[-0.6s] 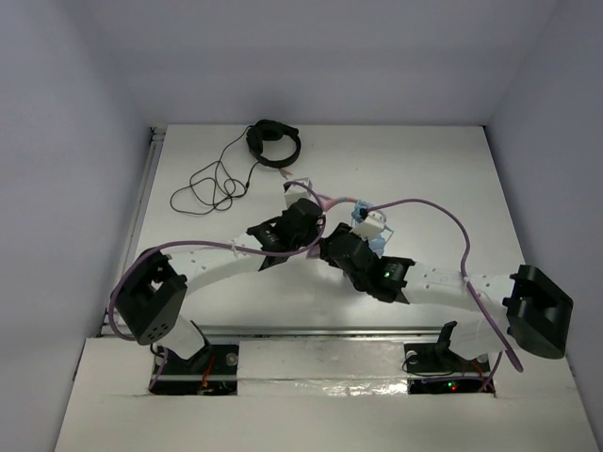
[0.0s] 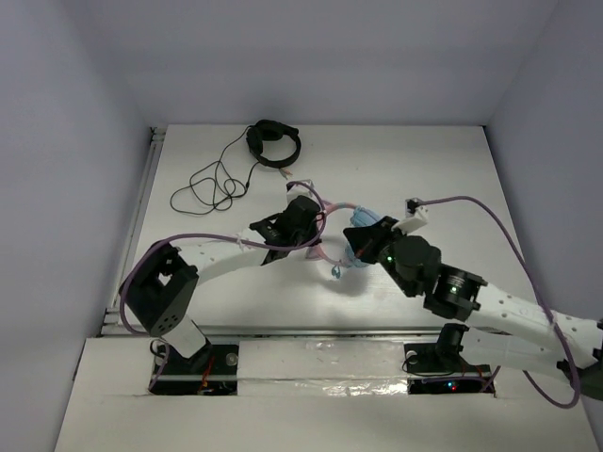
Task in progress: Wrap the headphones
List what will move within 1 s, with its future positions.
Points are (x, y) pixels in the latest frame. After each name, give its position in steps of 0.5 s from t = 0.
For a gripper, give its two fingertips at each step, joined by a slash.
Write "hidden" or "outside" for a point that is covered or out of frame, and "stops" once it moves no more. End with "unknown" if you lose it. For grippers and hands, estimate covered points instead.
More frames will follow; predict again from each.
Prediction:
robot's left gripper: (314, 233)/(318, 233) (305, 230)/(326, 230) (261, 173)/(299, 171)
robot's right gripper: (346, 228)/(346, 228) (389, 239)/(389, 239) (448, 221)/(464, 228)

